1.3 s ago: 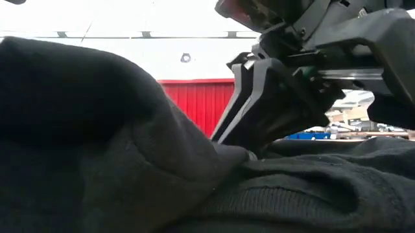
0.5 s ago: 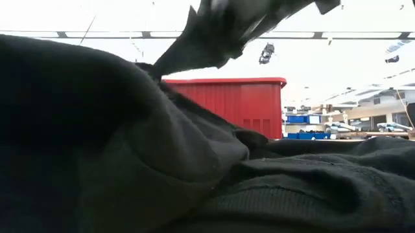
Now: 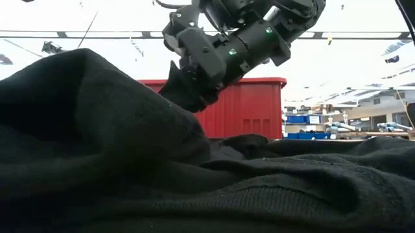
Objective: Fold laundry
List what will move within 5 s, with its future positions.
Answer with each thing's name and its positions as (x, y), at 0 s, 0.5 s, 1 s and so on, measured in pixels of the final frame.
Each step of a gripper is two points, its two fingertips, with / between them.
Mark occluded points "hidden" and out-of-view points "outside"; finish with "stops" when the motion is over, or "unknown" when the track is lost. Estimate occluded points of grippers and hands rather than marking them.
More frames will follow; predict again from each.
robot's left gripper: outside (148, 21)/outside (259, 71)/(268, 58) (277, 85)/(285, 82) (296, 65)/(297, 62) (316, 29)/(312, 19) (297, 64)/(286, 61) (279, 88)/(263, 87) (275, 93)/(259, 93) (284, 77)/(273, 75) (270, 103)/(258, 103)
robot's right gripper: (143, 117)/(145, 118) (243, 28)/(234, 53) (399, 82)/(387, 84) (368, 114)/(370, 115) (332, 111)/(341, 113) (326, 128)/(336, 129) (329, 144)/(340, 143) (327, 153)/(338, 153) (330, 153)/(330, 153) (302, 121)/(302, 121) (265, 120)/(265, 120)

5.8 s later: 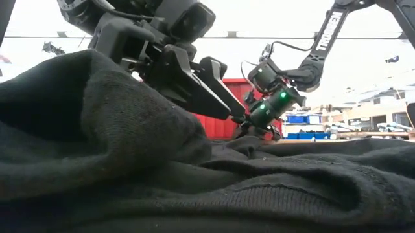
black t-shirt: (177, 163) (177, 163) (177, 163) (177, 163) (177, 163) (177, 163) (181, 163) (189, 159) (193, 153) (196, 146) (193, 146)
robot's left gripper: (242, 110)/(227, 111) (236, 110)/(224, 113) (180, 89)/(162, 84) (179, 22)/(157, 3) (175, 27)/(155, 6) (174, 27)/(154, 7) (174, 28)/(153, 8) (179, 6)/outside outside outside outside
robot's right gripper: (231, 139)/(238, 142) (227, 90)/(238, 99) (284, 62)/(282, 82) outside/(385, 82) outside outside outside outside outside (306, 37)/(307, 38) (251, 98)/(256, 102)

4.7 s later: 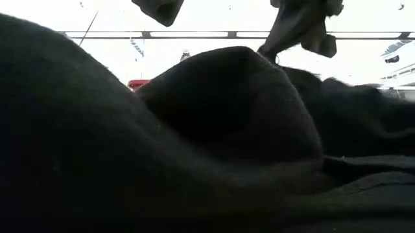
black t-shirt: (197, 144) (192, 147) (192, 147) (192, 147) (192, 147) (192, 147) (193, 146) (204, 137) (209, 132) (207, 134) (207, 137)
robot's left gripper: outside outside (187, 11)/outside outside (152, 16)/outside (149, 43)/(103, 14) (148, 43)/(102, 14) (148, 34)/outside (138, 4)/outside (154, 17)/outside (214, 77)/(207, 66)
robot's right gripper: (266, 55)/(267, 56) (247, 86)/(255, 100) (308, 82)/(310, 100) (329, 97)/(319, 91) (310, 108)/(292, 102) (313, 139)/(298, 130) (310, 140)/(309, 139) outside outside outside (303, 69)/(284, 84)

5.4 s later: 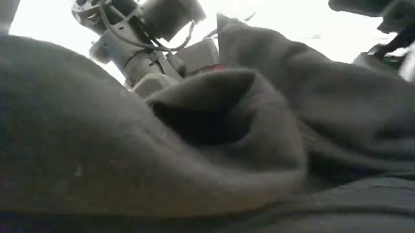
black t-shirt: (207, 139) (217, 137) stops
robot's left gripper: (224, 155)/(219, 162) (221, 88)/(210, 89) (259, 84)/(259, 80) (252, 118)/(251, 118) (251, 121)/(250, 121) (249, 123)/(247, 123) stops
robot's right gripper: (398, 112)/(350, 134) outside (314, 97)/(317, 97) (254, 119)/(262, 119) (256, 138)/(263, 135) (261, 144)/(265, 141) (265, 140)/(265, 140) (254, 131)/(255, 131) (269, 153)/(277, 152) (271, 152)/(272, 152) (257, 137)/(257, 137)

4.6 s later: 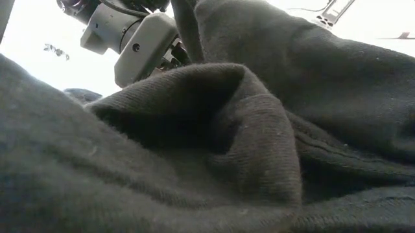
robot's left gripper: (248, 122)/(246, 123) (248, 122)/(246, 123) (249, 121)/(247, 121) (247, 122)/(244, 123) (224, 81)/(225, 86) (220, 128)/(224, 132) (222, 122)/(220, 129) (226, 136)/(222, 141) (228, 127)/(225, 130) (225, 115)/(221, 116) (215, 105)/(214, 107)
robot's right gripper: (270, 151)/(271, 150) (251, 135)/(252, 135) (249, 133)/(249, 133) (238, 129)/(246, 134) (245, 111)/(254, 118) (256, 122)/(259, 130) (252, 122)/(256, 128) (249, 119)/(251, 124) (250, 118)/(251, 124) (244, 115)/(247, 117) (232, 99)/(236, 100)

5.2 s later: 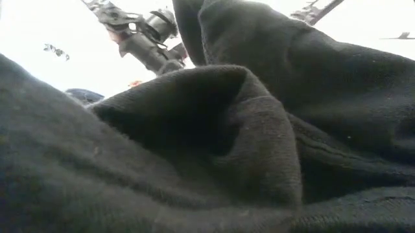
robot's left gripper: (206, 100)/(205, 101) (198, 102)/(196, 104) (194, 108)/(192, 108) (194, 108)/(192, 108) (193, 109)/(191, 109) (193, 109)/(191, 109) (192, 109)/(190, 110) (192, 109)/(190, 110) (200, 114)/(197, 113) (209, 137)/(208, 138) (210, 136)/(208, 138)
robot's right gripper: (226, 111)/(230, 111) (225, 137)/(228, 135) (230, 146)/(232, 145) (232, 148)/(232, 148) (227, 137)/(227, 137) (226, 140)/(224, 140) (232, 150)/(229, 148) (233, 150)/(233, 149) (236, 137)/(236, 136) (215, 127)/(215, 127) (221, 126)/(222, 126)

